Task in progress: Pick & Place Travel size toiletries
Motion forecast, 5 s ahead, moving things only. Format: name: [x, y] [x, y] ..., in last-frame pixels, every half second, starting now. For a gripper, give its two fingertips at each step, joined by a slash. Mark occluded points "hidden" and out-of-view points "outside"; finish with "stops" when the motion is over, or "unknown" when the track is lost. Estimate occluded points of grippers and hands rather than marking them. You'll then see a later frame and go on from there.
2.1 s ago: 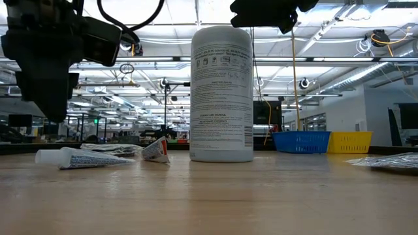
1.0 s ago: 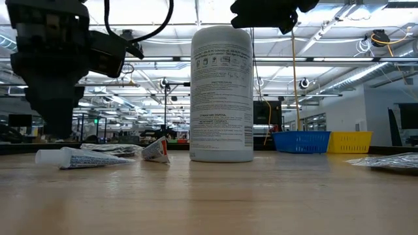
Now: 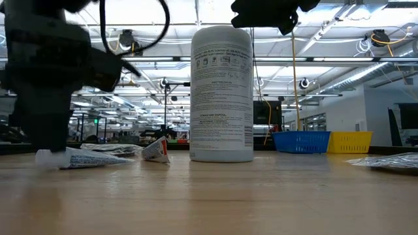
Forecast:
white tube with blue print: [84, 158] [84, 158] [85, 158] [84, 149] [71, 112] [29, 63] hidden hidden hidden hidden hidden
robot's left gripper: [48, 163]/[50, 149] [53, 172]/[57, 165] [47, 173]/[47, 170] [41, 172]/[40, 171] [40, 120]/[39, 116] outside outside outside outside outside [23, 64]/[2, 38]
robot's right gripper: [235, 13]/[235, 25] [235, 13]/[236, 26] [235, 13]/[236, 26] [235, 14]/[236, 26] [235, 14]/[236, 26] [238, 21]/[238, 33] [236, 16]/[236, 29] stops

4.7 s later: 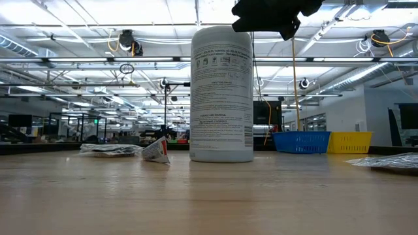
red and white toothpaste tube: [155, 151] [155, 151] [155, 151] [155, 151] [155, 151] [156, 151] [157, 151] [155, 150] [139, 142] [78, 67] hidden
robot's left gripper: outside [83, 77]/[70, 63] [134, 109]/[126, 110] [146, 134]/[137, 138] [151, 150]/[139, 157] [152, 154]/[139, 159] [150, 155]/[137, 159] [137, 159]/[134, 159] [127, 150]/[123, 151] [67, 88]/[62, 85] outside

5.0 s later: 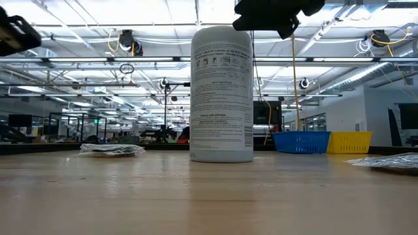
robot's left gripper: outside outside outside outside outside [42, 84]/[31, 81] [77, 103]/[69, 105] [86, 129]/[78, 134] [97, 130]/[88, 140] [96, 144]/[89, 151] [96, 147]/[90, 154]

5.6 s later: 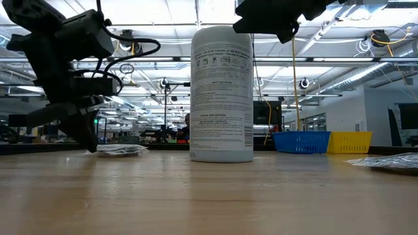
brown disc in clear wrapper: [117, 150] [117, 150] [117, 150] [117, 150] [119, 150] [125, 150] [126, 149] [125, 149] [124, 147] [119, 138] [130, 87]
robot's left gripper: [93, 152]/[93, 152] [100, 142]/[100, 142] [104, 139]/[94, 145] [107, 135]/[98, 144] [106, 143]/[98, 154] [112, 143]/[105, 154] [123, 154]/[115, 163] [118, 161]/[115, 167] [110, 158]/[110, 158] [129, 121]/[129, 121] [137, 76]/[137, 76]

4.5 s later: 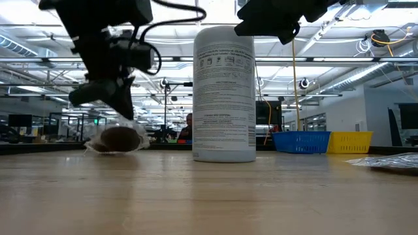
brown disc in clear wrapper: [119, 138] [130, 87] [141, 35] hidden hidden hidden hidden hidden hidden hidden [294, 40]
robot's left gripper: [129, 121]/[129, 121] [137, 76]/[137, 76] [148, 5]/[148, 5] outside outside outside outside outside outside outside outside
robot's right gripper: [241, 20]/[238, 32] [240, 19]/[238, 32] outside/[229, 10] outside outside outside outside outside outside outside [287, 24]/[288, 25]

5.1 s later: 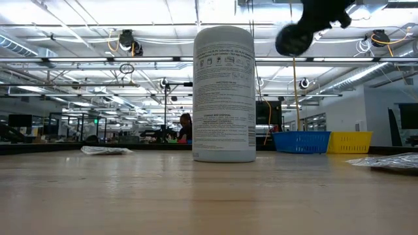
brown disc in clear wrapper: [294, 40] [310, 75] [324, 101] [339, 119] [339, 126] hidden hidden hidden hidden hidden hidden
robot's left gripper: outside [136, 1]/outside [136, 1]/outside [136, 1]/outside [136, 1]/outside [134, 3]/[134, 2] [117, 24]/[118, 25] [97, 83]/[101, 83] [90, 130]/[95, 130] [85, 147]/[89, 147] [84, 150]/[87, 150]
robot's right gripper: [292, 34]/[293, 34] [310, 72]/[311, 72] [323, 97]/[324, 97] [339, 114]/[340, 114] [338, 120]/[339, 118] [336, 120]/[342, 113] [328, 122]/[337, 115] [320, 109]/[330, 104] [305, 102]/[314, 99] [302, 102]/[311, 98] [302, 101]/[310, 98]

